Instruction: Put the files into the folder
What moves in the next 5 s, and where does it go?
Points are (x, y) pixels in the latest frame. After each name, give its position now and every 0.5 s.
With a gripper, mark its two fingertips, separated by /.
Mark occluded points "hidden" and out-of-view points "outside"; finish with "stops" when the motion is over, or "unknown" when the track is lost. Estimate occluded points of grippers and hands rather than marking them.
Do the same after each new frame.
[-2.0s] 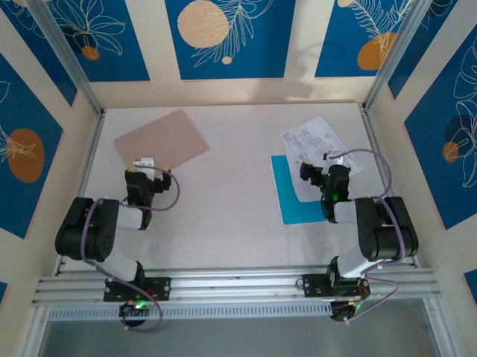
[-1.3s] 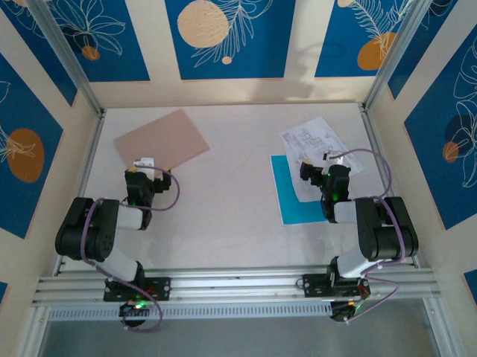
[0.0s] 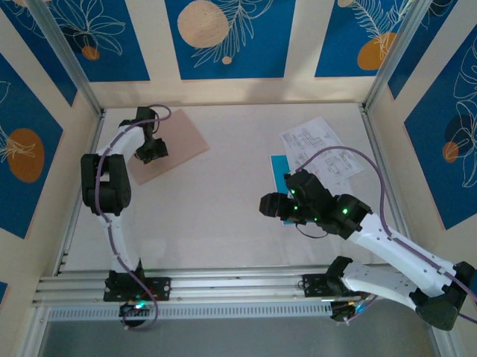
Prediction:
pink folder: (161, 146) (162, 147) (178, 165) (218, 188) stops
robot's left gripper: (153, 160)/(163, 157) (159, 173)/(167, 169) (190, 191)/(195, 186) (237, 218)/(245, 210) (200, 215)/(212, 203) (184, 228)/(194, 216) (186, 227)/(196, 216) (188, 227)/(198, 216) (189, 227)/(198, 215) (190, 225)/(199, 214) (195, 221)/(203, 210)
robot's right gripper: (263, 204)/(278, 208) (267, 205)/(282, 209) (270, 209)/(285, 214) (272, 215)/(287, 222) (253, 208)/(266, 216) (236, 200)/(248, 208) (235, 197)/(247, 205) (236, 201)/(249, 208) (232, 196)/(244, 203) (234, 200)/(246, 207) (234, 200)/(246, 207)

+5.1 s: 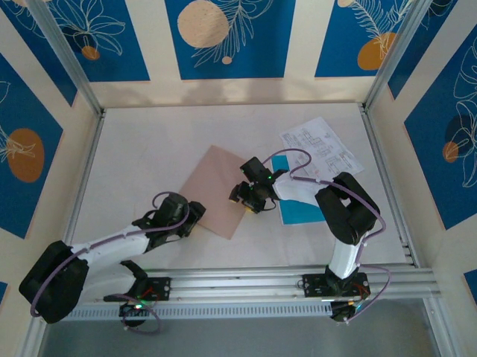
robot's left gripper: (195, 221)/(203, 210) (195, 223)/(201, 212) (197, 217)/(200, 210) (195, 221)/(200, 211) (197, 218)/(200, 211) (195, 219)/(200, 210) (193, 217)/(198, 208) (193, 216)/(198, 208) (194, 216)/(199, 208) (196, 211)/(200, 204) (202, 208)/(203, 206)

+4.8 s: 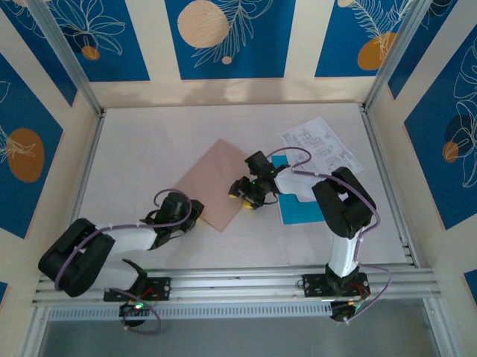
pink folder: (220, 184) (220, 183) (220, 182) (219, 183) (219, 184) (218, 184) (219, 185) (220, 186) (217, 187) (208, 187) (198, 187)
robot's left gripper: (199, 211)/(202, 206) (203, 204)/(203, 204) (202, 201)/(202, 201) (201, 203)/(201, 203) (201, 204)/(201, 204) (192, 210)/(202, 199) (210, 197)/(230, 207) (212, 194)/(214, 195) (205, 190)/(205, 190) (181, 188)/(181, 188) (152, 189)/(160, 187)
robot's right gripper: (232, 196)/(244, 203) (231, 193)/(243, 201) (242, 195)/(252, 205) (238, 191)/(245, 201) (238, 191)/(241, 194) (234, 185)/(235, 185) (230, 172)/(230, 172) (230, 174)/(230, 175) (233, 159)/(250, 172) (228, 199)/(232, 202) (236, 204)/(239, 205)

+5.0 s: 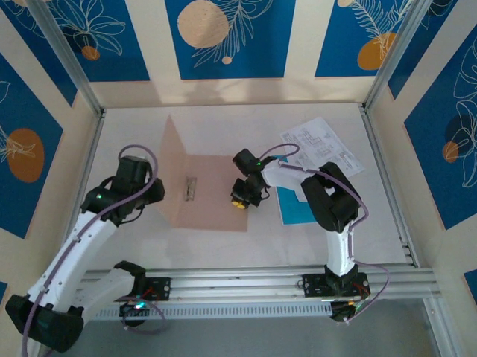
pink folder: (198, 187) (186, 189) (188, 191) (189, 192) (192, 192) (202, 192) (213, 190) (218, 190) (218, 190) (224, 186) (230, 184)
robot's left gripper: (150, 189)/(159, 187) (115, 210)/(131, 198) (131, 194)/(140, 185) (209, 203)/(217, 202) (224, 196)/(230, 197) (246, 196)/(251, 198) (258, 195)/(263, 196) (252, 191)/(261, 193) (219, 203)/(228, 204) (231, 200)/(239, 201) (243, 199)/(252, 201)
robot's right gripper: (236, 203)/(239, 205) (243, 201)/(245, 202) (244, 200)/(246, 201) (270, 183)/(274, 186) (284, 195)/(287, 198) (282, 195)/(285, 198) (281, 196)/(284, 198) (301, 186)/(304, 189) (306, 201)/(310, 205) (296, 203)/(300, 206) (293, 204)/(297, 207)

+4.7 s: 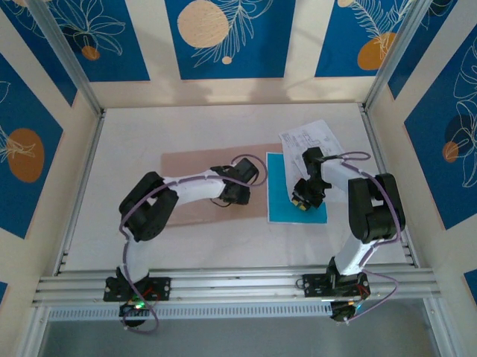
pink folder: (227, 184) (232, 185) (236, 186) (241, 187) (247, 189) stops
white sheet with printed drawings: (317, 155) (314, 159) (310, 163) (307, 167) (304, 172) (304, 172) (303, 172) (302, 173) (301, 173) (294, 172) (262, 178)
white sheet with red markings: (312, 170) (308, 173) (303, 177) (299, 181) (294, 185) stops
robot's left gripper: (236, 198)/(244, 199) (241, 197)/(251, 199) (219, 183)/(229, 183) (230, 183)/(240, 183) (238, 186)/(248, 187) (260, 190)/(271, 190) (280, 193)/(291, 192) (280, 194)/(289, 193) (282, 193)/(287, 193) (281, 192)/(281, 192) (239, 192)/(239, 192)
robot's right gripper: (296, 204)/(300, 207) (302, 194)/(306, 198) (315, 179)/(318, 183) (299, 192)/(302, 194) (291, 198)/(294, 200) (306, 183)/(311, 187) (309, 182)/(313, 186) (306, 188)/(310, 191) (305, 189)/(309, 193) (303, 176)/(313, 186) (290, 170)/(302, 180)

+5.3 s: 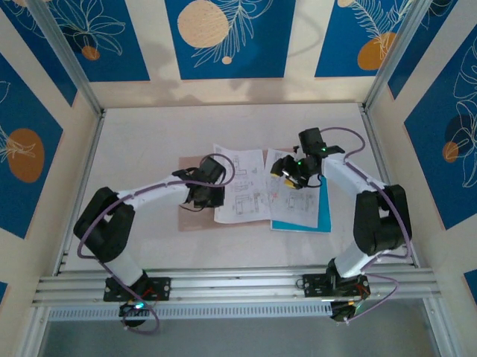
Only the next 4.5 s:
white sheet with printed drawings: (241, 185) (235, 185) (235, 185) (233, 186) (233, 187) (231, 187) (234, 186) (252, 164) (255, 160) (250, 169)
robot's left gripper: (217, 201)/(217, 201) (211, 202)/(211, 202) (211, 202)/(211, 202) (211, 203)/(211, 203) (212, 202)/(212, 202) (212, 202)/(212, 202) (208, 200)/(212, 200) (189, 218)/(192, 217) (181, 229)/(181, 229) (181, 229)/(181, 229)
robot's right gripper: (274, 174)/(285, 181) (257, 171)/(267, 178) (251, 173)/(261, 179) (246, 174)/(255, 179) (245, 182)/(252, 186) (242, 190)/(248, 193) (249, 196)/(250, 196) (265, 179)/(265, 179) (267, 171)/(267, 171) (263, 185)/(264, 185)

